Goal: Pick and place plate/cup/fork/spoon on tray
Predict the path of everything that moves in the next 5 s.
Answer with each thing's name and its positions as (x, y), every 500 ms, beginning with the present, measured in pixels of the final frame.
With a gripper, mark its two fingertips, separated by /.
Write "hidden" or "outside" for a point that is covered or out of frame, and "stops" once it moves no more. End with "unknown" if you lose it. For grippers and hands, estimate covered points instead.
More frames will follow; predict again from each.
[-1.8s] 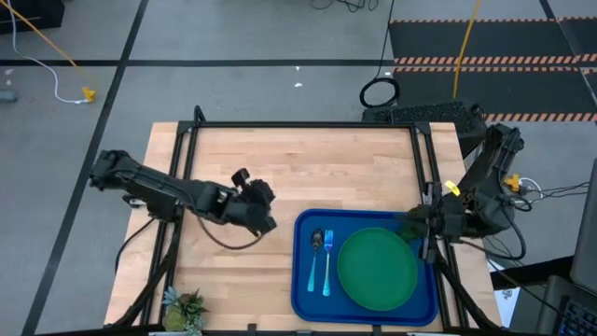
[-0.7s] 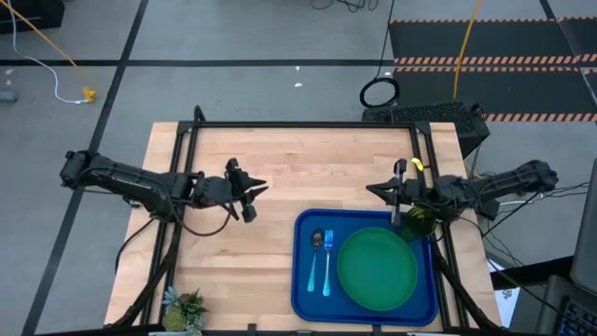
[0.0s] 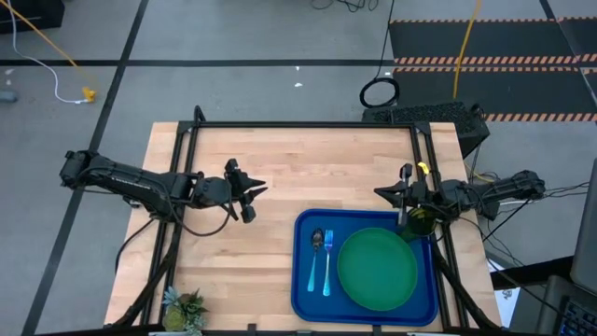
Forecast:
robot's left gripper: (266, 183)/(268, 187) (266, 183)/(268, 187) (266, 183)/(268, 188) (266, 183)/(268, 188) (266, 184)/(268, 188) (267, 185)/(268, 190) (267, 185)/(268, 190) (267, 185)/(268, 190) (269, 193)/(270, 198) (268, 203)/(268, 203) (255, 203)/(255, 203)

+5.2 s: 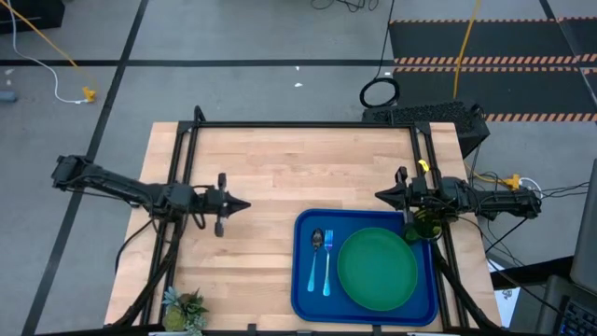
robot's left gripper: (251, 206)/(251, 206) (246, 207)/(246, 208) (245, 210)/(245, 210) (244, 211)/(244, 212) (240, 209)/(240, 210) (232, 204)/(232, 204) stops

